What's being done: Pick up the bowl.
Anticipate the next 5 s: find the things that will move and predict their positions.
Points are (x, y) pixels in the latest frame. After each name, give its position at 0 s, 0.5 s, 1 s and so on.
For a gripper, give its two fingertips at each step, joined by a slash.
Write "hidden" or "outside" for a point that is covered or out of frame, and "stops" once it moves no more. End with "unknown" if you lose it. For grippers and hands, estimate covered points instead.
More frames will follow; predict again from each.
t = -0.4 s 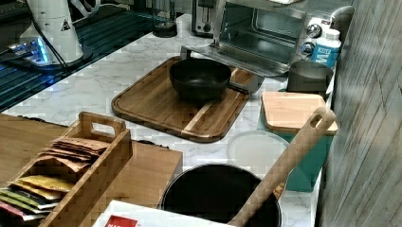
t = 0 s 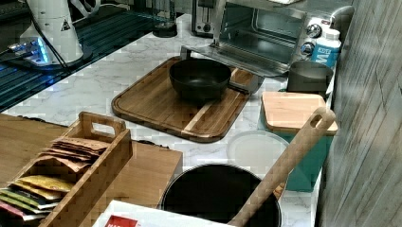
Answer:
black bowl: (200, 80) (200, 80) (200, 80) (200, 80) (200, 80) (200, 80) (200, 80) (200, 80) (202, 80) (209, 74) (204, 64)
robot gripper: outside outside outside (143, 38)/(185, 35) (146, 53)/(186, 49) (149, 69)/(187, 63) (151, 84)/(188, 78) (155, 89)/(188, 82) (165, 92)/(182, 87) (179, 86)/(182, 84) (171, 71)/(175, 69)

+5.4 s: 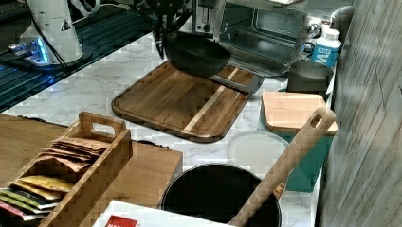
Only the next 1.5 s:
black bowl: (197, 55) (219, 21) (232, 0) (230, 0)

